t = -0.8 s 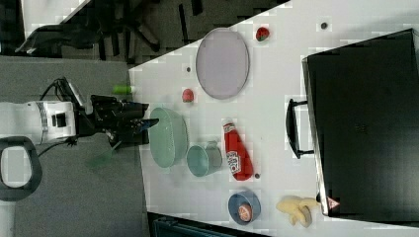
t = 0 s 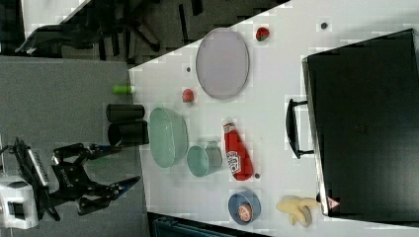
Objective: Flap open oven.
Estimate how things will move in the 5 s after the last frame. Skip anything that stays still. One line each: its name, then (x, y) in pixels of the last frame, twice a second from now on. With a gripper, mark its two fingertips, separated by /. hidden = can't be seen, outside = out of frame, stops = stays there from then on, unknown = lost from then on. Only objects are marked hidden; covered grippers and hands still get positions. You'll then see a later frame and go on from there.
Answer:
oven door with black handle: (313, 130) (313, 130) (313, 130) (313, 130) (313, 130) (313, 130) (312, 130) (306, 129) (300, 128) (295, 127) (296, 126)
black robot gripper: (140, 177)/(123, 148) (170, 171)/(156, 151) (200, 165)/(190, 153) (230, 159)/(223, 156) (267, 146)/(260, 145) (297, 137)/(290, 137) (311, 135)/(303, 135) (300, 133)/(294, 134) (290, 132)/(284, 133) (281, 131)/(277, 131) (283, 129)/(279, 130)

